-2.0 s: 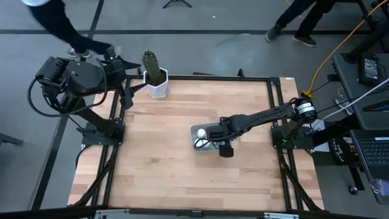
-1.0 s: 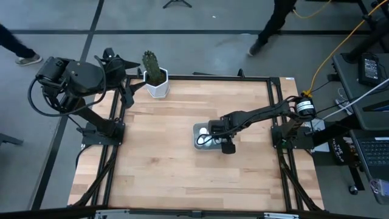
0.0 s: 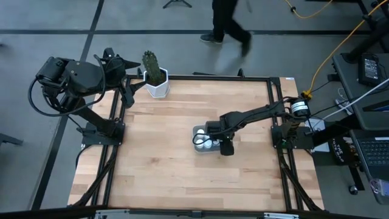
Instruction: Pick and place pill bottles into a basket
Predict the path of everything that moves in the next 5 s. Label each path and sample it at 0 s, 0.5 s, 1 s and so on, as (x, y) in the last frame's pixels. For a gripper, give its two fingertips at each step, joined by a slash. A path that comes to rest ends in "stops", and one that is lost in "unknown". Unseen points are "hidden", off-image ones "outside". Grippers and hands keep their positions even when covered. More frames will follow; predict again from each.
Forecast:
white pill bottle: (216, 141) (216, 138) (218, 133) (213, 122) (205, 108) (196, 94) (193, 90) (192, 92) (193, 93) (193, 94) (203, 108)
robot's left gripper: (141, 65)/(148, 81) (141, 65)/(148, 81) (141, 65)/(148, 82) (149, 70)/(155, 86) (175, 78)/(180, 95) (188, 77)/(192, 95) (191, 82)/(194, 100) (193, 86)/(194, 99) (194, 89)/(195, 98) (193, 88)/(194, 97) (203, 102)/(202, 110)
robot's right gripper: (223, 146)/(223, 140) (226, 144)/(226, 138) (229, 140)/(229, 133) (212, 120)/(213, 112) (197, 102)/(198, 94) (194, 97)/(195, 89) (193, 95)/(193, 88) (192, 97)/(193, 89) (192, 98)/(193, 88) (196, 103)/(197, 88) (241, 104)/(247, 91)

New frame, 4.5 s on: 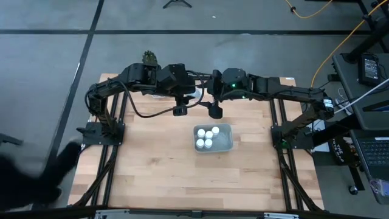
white pill bottle: (193, 94) (203, 108) (213, 122) (218, 130) (220, 136) stops
robot's left gripper: (193, 88)/(194, 97) (203, 102)/(202, 110) (219, 120)/(216, 127) (223, 132)/(220, 138) (223, 137)/(220, 142) (223, 139)/(220, 144) (223, 137)/(219, 142) (223, 136)/(218, 144) (226, 117)/(221, 128) (178, 72)/(180, 83) (165, 79)/(166, 89)
robot's right gripper: (196, 103)/(197, 88) (241, 104)/(247, 91) (270, 98)/(280, 89) (270, 100)/(278, 92) (258, 108)/(265, 100) (257, 110)/(263, 101) (257, 110)/(263, 101) (257, 110)/(263, 101) (258, 110)/(263, 99) (296, 97)/(300, 87) (297, 99)/(301, 89)

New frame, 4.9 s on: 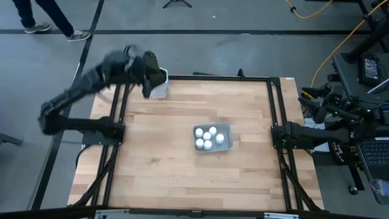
robot's left gripper: (160, 72)/(164, 81) (159, 102)/(158, 110) (161, 115)/(162, 121) (161, 117)/(161, 125) (153, 114)/(150, 122) (153, 115)/(150, 123) (153, 115)/(150, 123) (155, 116)/(153, 128) stops
robot's right gripper: (297, 99)/(301, 89) (296, 100)/(302, 88) (294, 103)/(300, 91) (294, 104)/(300, 92) (294, 104)/(300, 92) (294, 104)/(300, 92) (294, 104)/(300, 92) (294, 104)/(300, 92) (294, 104)/(300, 92) (294, 104)/(300, 92) (296, 108)/(301, 95)

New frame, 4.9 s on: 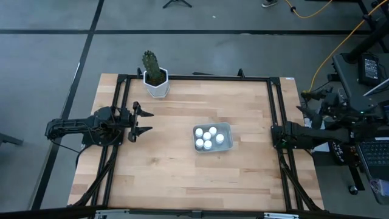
robot's right gripper: (296, 106)/(301, 93) (298, 94)/(301, 79) (256, 124)/(255, 108) (248, 136)/(245, 121) (244, 133)/(243, 119) stops

